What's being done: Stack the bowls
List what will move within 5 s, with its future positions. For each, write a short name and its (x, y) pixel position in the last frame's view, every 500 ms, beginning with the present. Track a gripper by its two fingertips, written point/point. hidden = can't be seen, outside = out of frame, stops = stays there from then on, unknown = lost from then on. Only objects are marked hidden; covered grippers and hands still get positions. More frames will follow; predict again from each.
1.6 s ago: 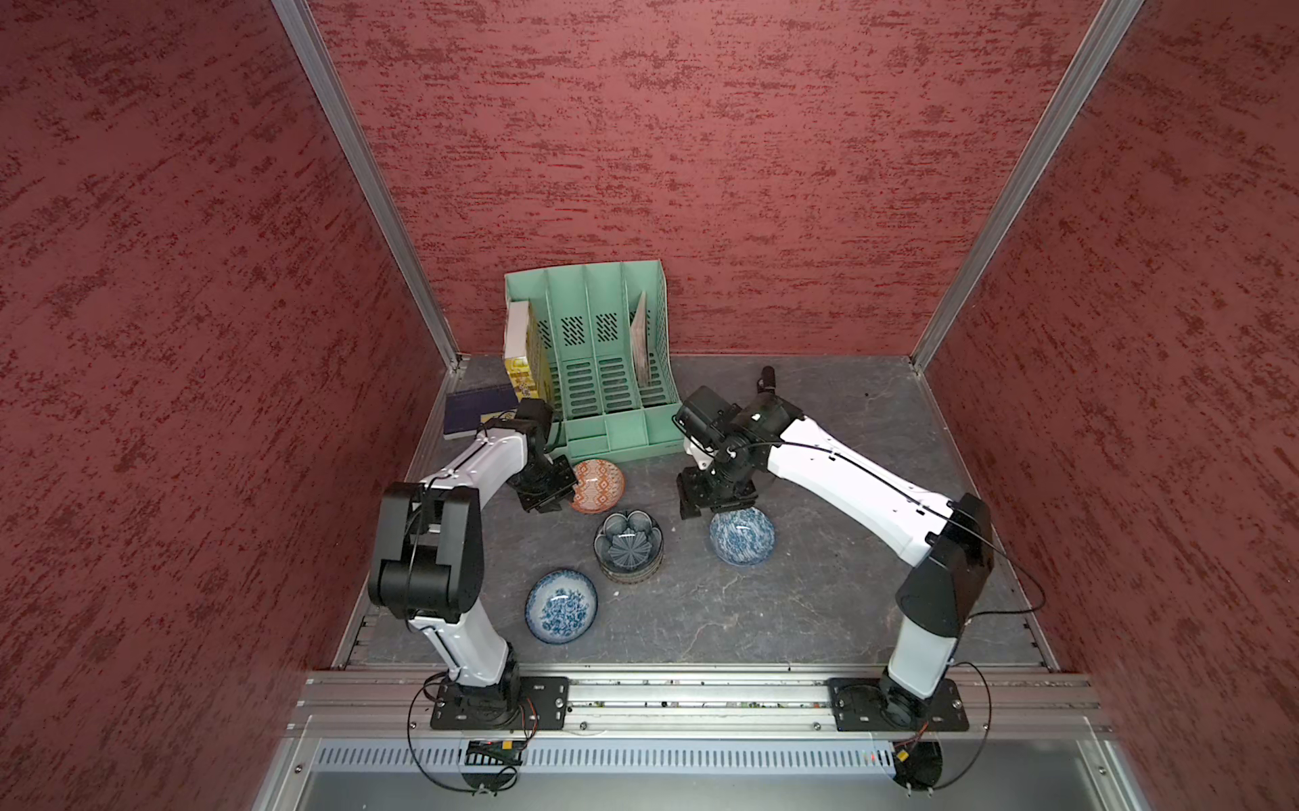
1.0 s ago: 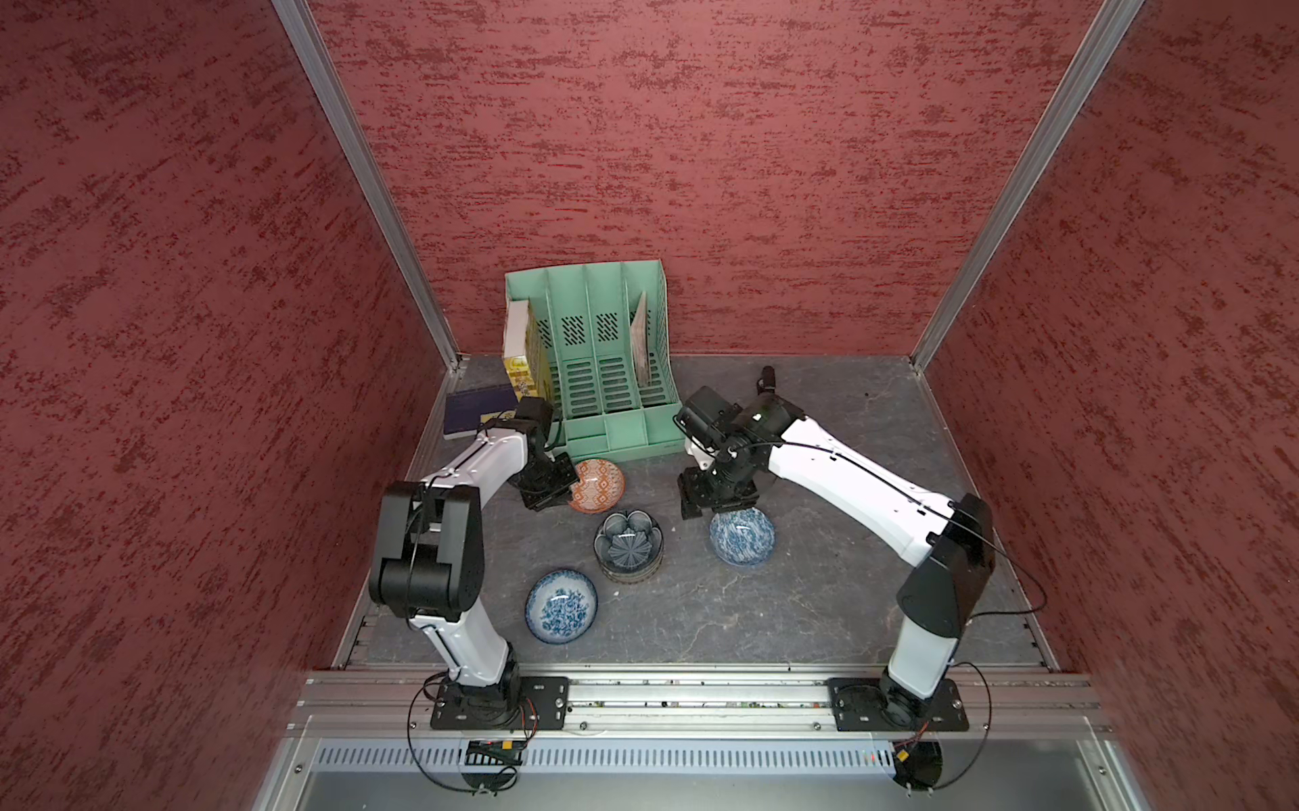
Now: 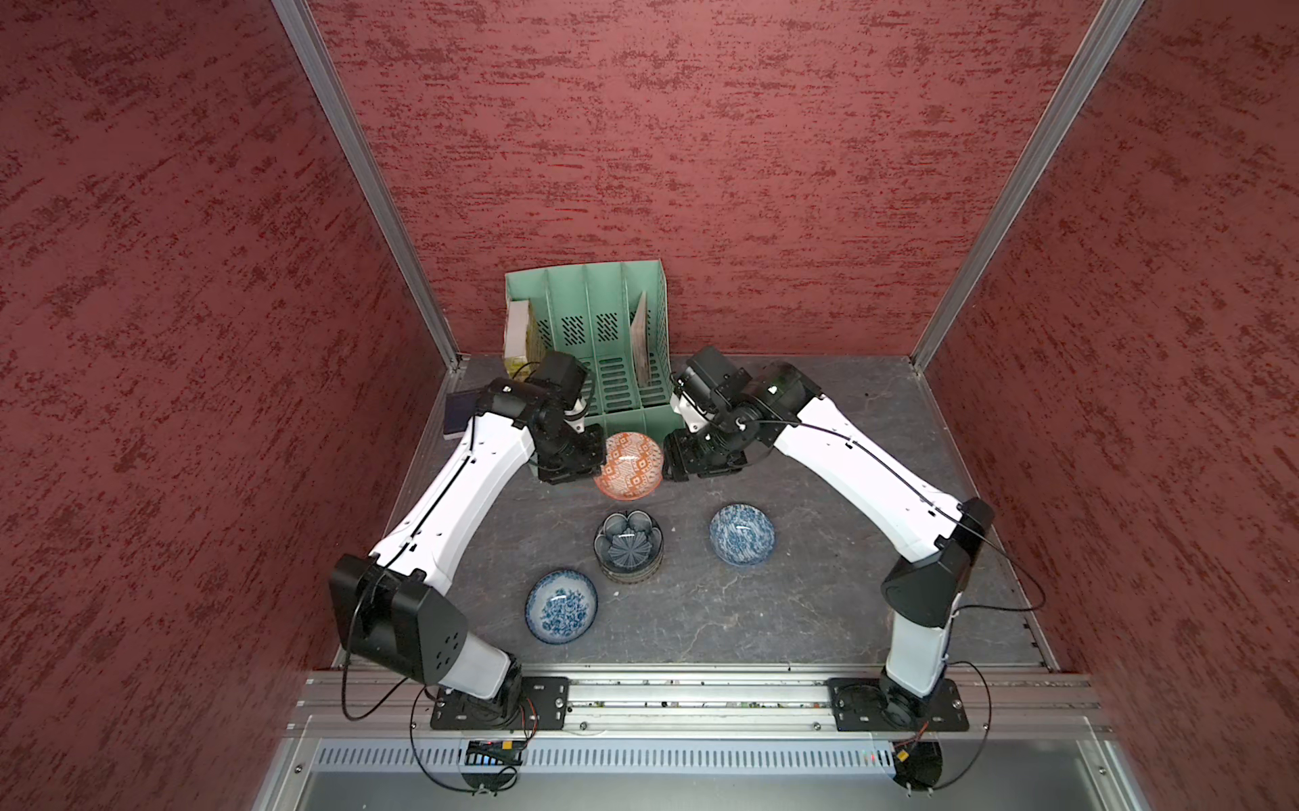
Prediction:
orange patterned bowl: (629, 466) (643, 476) (658, 487) (664, 485) (688, 487) (733, 503) (738, 517) (740, 523) stops
robot's left gripper: (595, 473)/(598, 472) (621, 489)/(623, 488) (625, 491)/(628, 490) (614, 493)/(640, 487) (577, 498)/(625, 486) (544, 531)/(591, 513) (540, 542)/(586, 523) stops
robot's right gripper: (667, 473)/(699, 469) (682, 478)/(702, 475) (686, 486)/(698, 484) (689, 483)/(693, 483) (718, 484)/(722, 484) (767, 509)/(770, 509) (768, 522)/(772, 522) (767, 527)/(770, 528) stops

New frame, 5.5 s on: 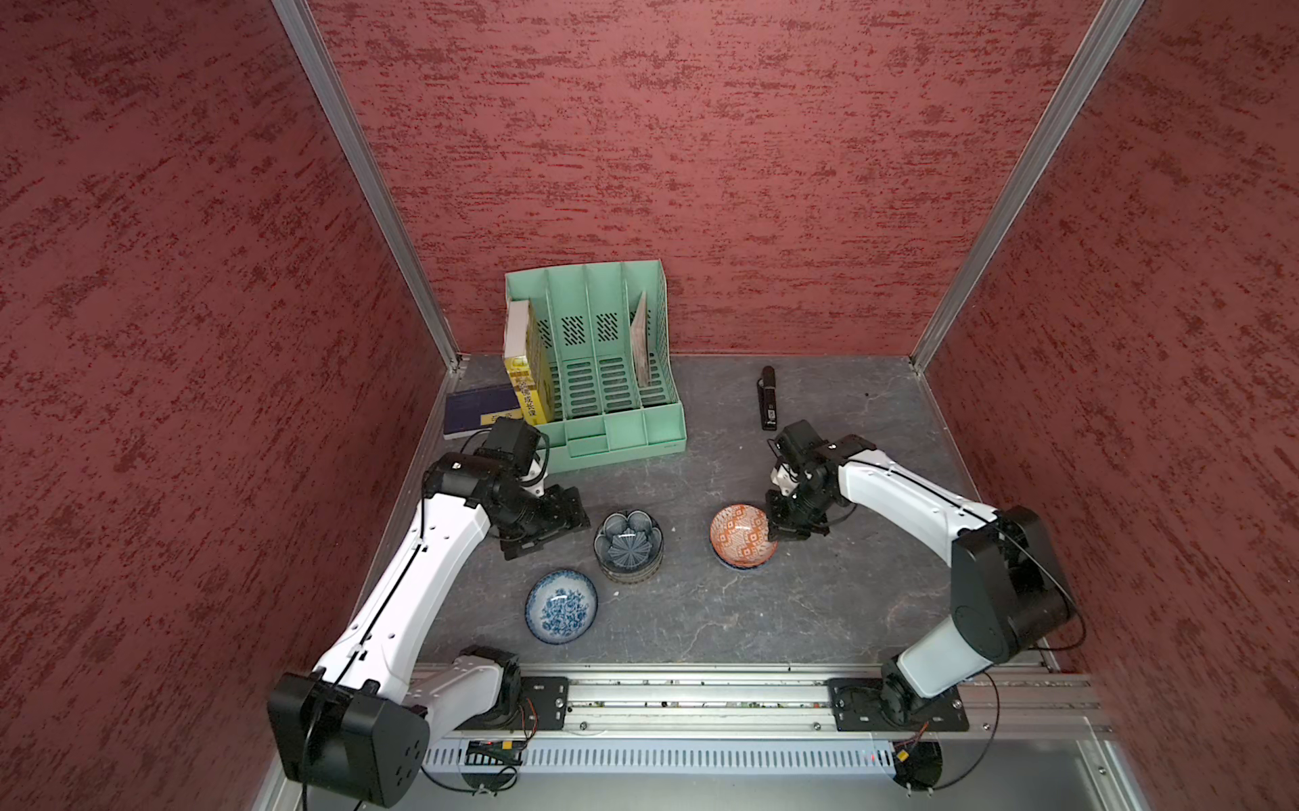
robot's left gripper: (543, 544)/(588, 525) (543, 545)/(588, 526) (542, 548)/(587, 528) (537, 558)/(583, 538) (535, 564)/(581, 544) (535, 564)/(581, 544) (535, 567)/(581, 547) (525, 589)/(570, 566) (519, 628)/(558, 602) (530, 631)/(552, 613) (545, 625)/(550, 620)
robot's right gripper: (770, 538)/(773, 538) (768, 537)/(772, 537) (761, 534)/(778, 537) (764, 533)/(780, 535) (768, 527)/(775, 528) (768, 530)/(773, 531) (768, 531)/(772, 532) (759, 524)/(788, 529) (761, 497)/(787, 503) (758, 502)/(781, 507) (758, 505)/(778, 510)

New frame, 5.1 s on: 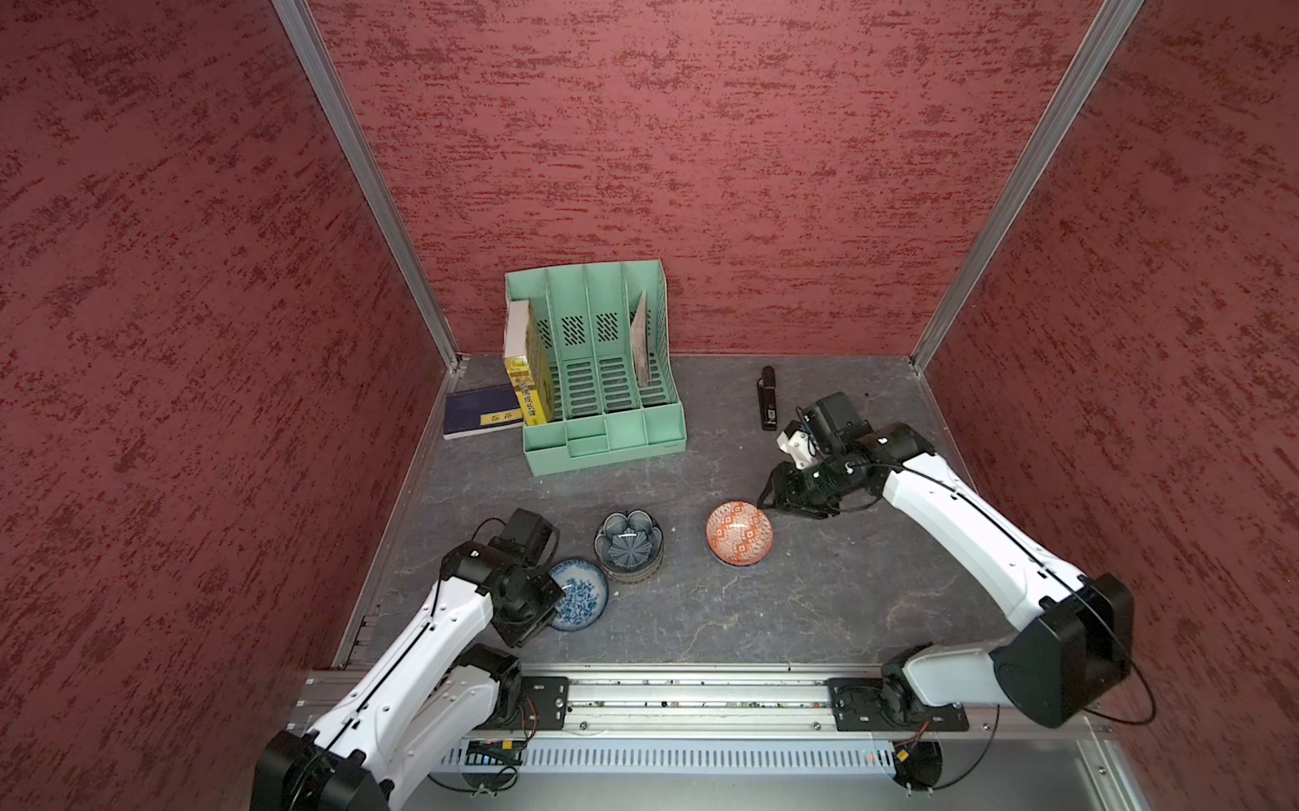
blue and white floral bowl: (572, 594) (574, 584) (572, 574) (626, 539) (671, 514) (680, 513) (685, 516) (703, 516) (736, 517) stops
robot's left gripper: (548, 623)/(550, 621) (550, 621)/(552, 619) (538, 598)/(541, 596) (590, 552)/(593, 551) (642, 516)/(644, 516) (645, 519)/(648, 519) (645, 522)/(652, 521) (560, 517)/(611, 491) (535, 547)/(585, 518) stops
robot's right gripper: (758, 506)/(778, 511) (757, 506)/(778, 511) (741, 509)/(763, 511) (702, 502)/(726, 500) (701, 515)/(721, 512) (709, 514)/(717, 513) (712, 512)/(716, 511) (732, 500)/(736, 500) (764, 521)/(767, 521) stops

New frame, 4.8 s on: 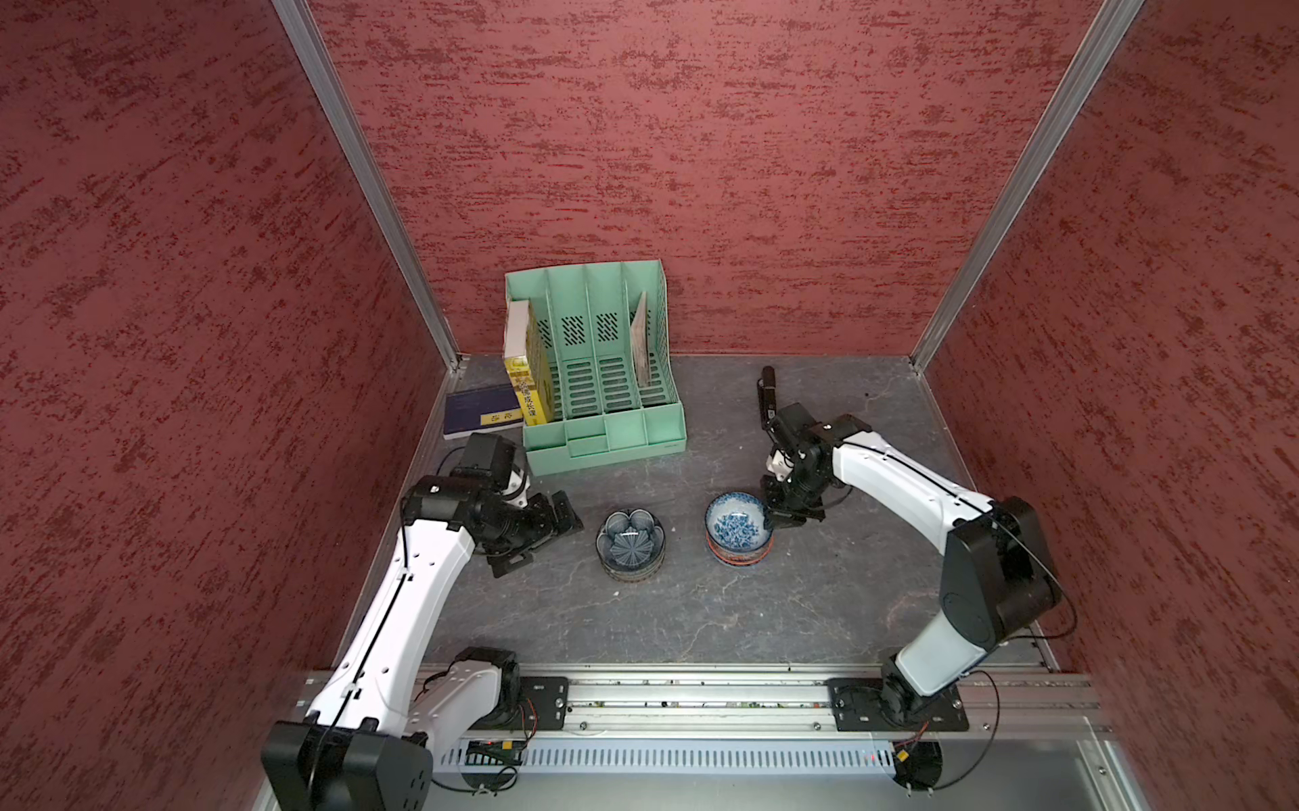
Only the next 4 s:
robot's left gripper: (533, 556)/(581, 527) (534, 558)/(582, 529) (534, 559)/(582, 529) (534, 559)/(582, 529) (513, 533)/(563, 506) (484, 502)/(534, 483) (492, 465)/(539, 455) (508, 455)/(555, 452) (508, 454)/(555, 451)
robot's right gripper: (766, 526)/(770, 526) (767, 530)/(770, 530) (767, 532)/(771, 532) (755, 527)/(777, 532) (760, 496)/(795, 501) (851, 454)/(906, 472) (857, 455)/(907, 471) (837, 456)/(885, 463) (835, 455)/(883, 462)

